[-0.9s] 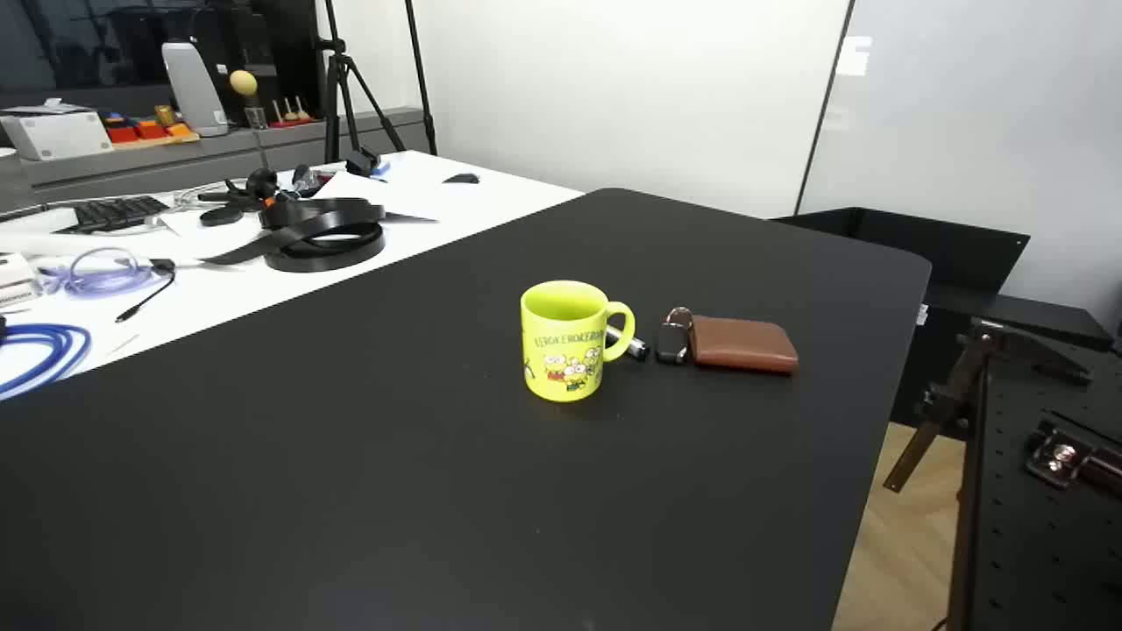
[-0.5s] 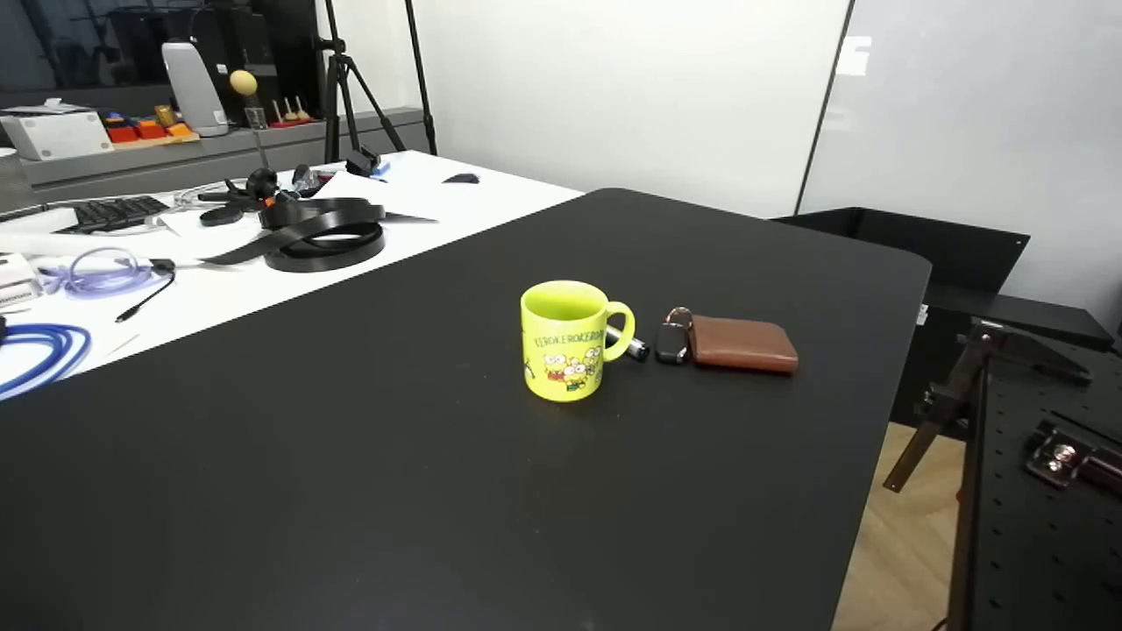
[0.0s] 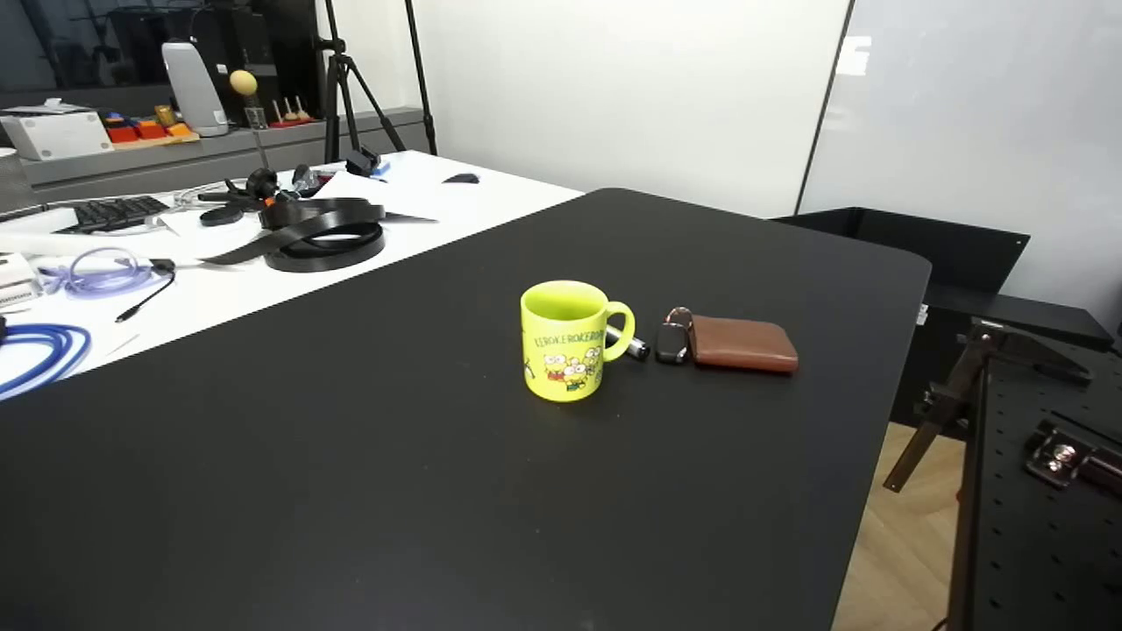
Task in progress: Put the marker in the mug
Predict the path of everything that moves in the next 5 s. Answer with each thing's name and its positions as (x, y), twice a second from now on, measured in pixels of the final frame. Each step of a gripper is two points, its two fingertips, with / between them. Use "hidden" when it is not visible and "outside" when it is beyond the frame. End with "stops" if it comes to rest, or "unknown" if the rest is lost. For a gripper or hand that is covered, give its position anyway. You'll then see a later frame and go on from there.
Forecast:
gripper: outside outside outside outside (761, 96)/(720, 95) (737, 128)/(695, 131) (704, 193)/(666, 211) (639, 247)/(602, 272) (628, 259)/(590, 285) (629, 284)/(593, 310) (636, 301)/(600, 327)

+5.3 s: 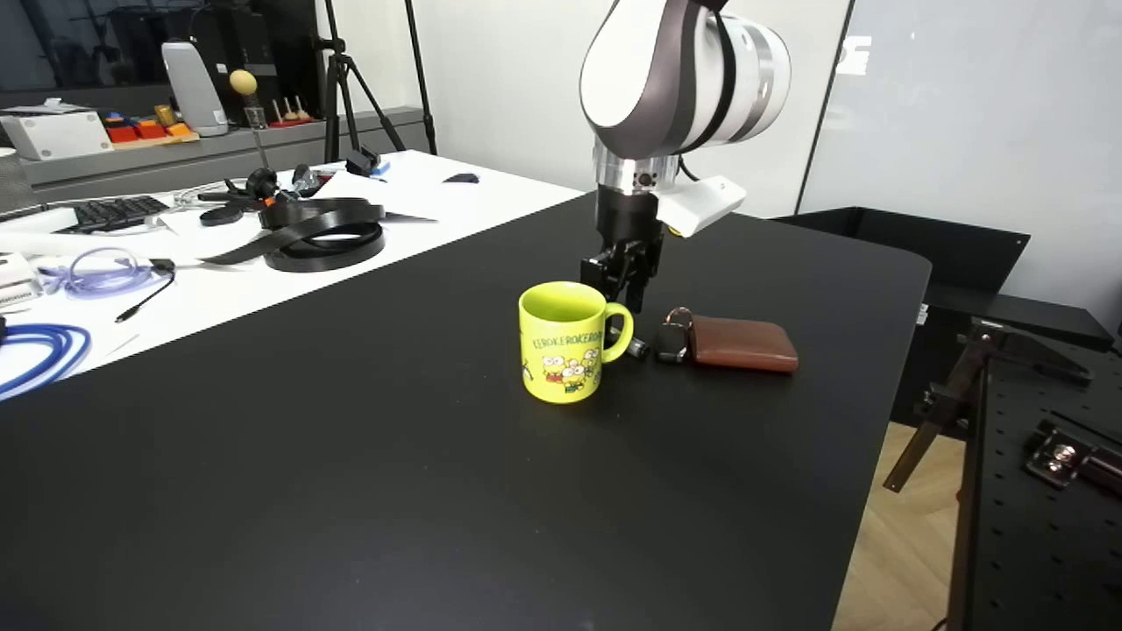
grey marker with black cap: (605, 330) (610, 325) (609, 312) (611, 268) (615, 230) (620, 239) (625, 248) (625, 255) (620, 260) (615, 265) (605, 275)
gripper: (633, 310)/(604, 331) (625, 325)/(615, 333) (620, 320)/(613, 327) (621, 265)/(613, 272) (624, 228)/(615, 235) (612, 232)/(604, 237) (628, 257)/(621, 261) (642, 250)/(634, 253) (639, 249)/(630, 250) (630, 268)/(620, 269) (620, 279)/(609, 281)

